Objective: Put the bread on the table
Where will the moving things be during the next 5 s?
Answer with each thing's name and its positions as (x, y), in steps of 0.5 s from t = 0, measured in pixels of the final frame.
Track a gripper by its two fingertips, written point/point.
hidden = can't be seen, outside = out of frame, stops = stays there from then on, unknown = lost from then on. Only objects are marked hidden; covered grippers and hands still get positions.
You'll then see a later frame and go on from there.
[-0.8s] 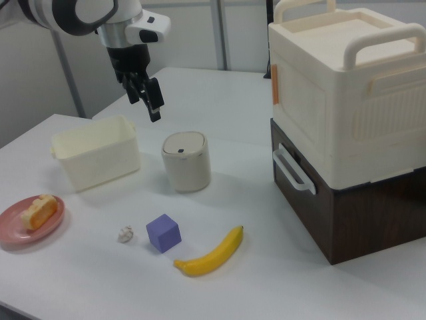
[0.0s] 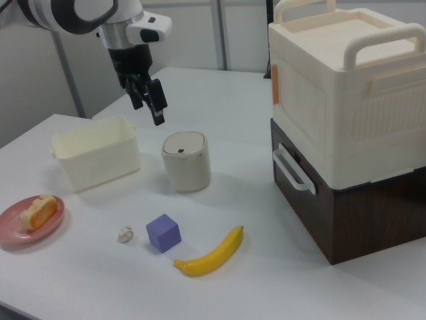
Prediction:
gripper: (160, 124)/(141, 109) (167, 123)/(147, 114) (165, 127)/(142, 120) (160, 128)/(135, 122) (155, 128)/(130, 120) (143, 134)/(117, 127) (110, 141)/(83, 138) (86, 174)/(64, 177) (58, 198)/(36, 205) (34, 213)/(11, 222) (41, 211)/(19, 220)

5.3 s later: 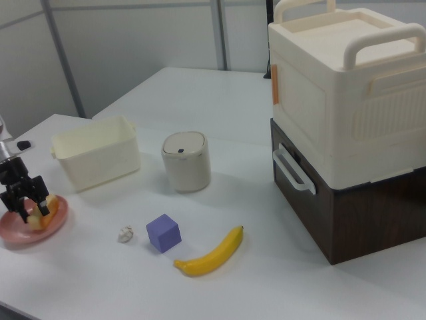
bread: (42, 213) (48, 200) (62, 186) (105, 173) (111, 188) (116, 204) (120, 213) stops
pink plate: (33, 219) (38, 219) (43, 218) stops
gripper: (46, 217)/(28, 224) (48, 220)/(45, 221) (50, 191)/(48, 191) (97, 185)/(95, 185) (107, 203)/(105, 203) (120, 196)/(102, 198) (151, 148)/(134, 138) (161, 121)/(143, 97) (161, 121)/(142, 99) (158, 124)/(141, 103) (159, 123)/(139, 104)

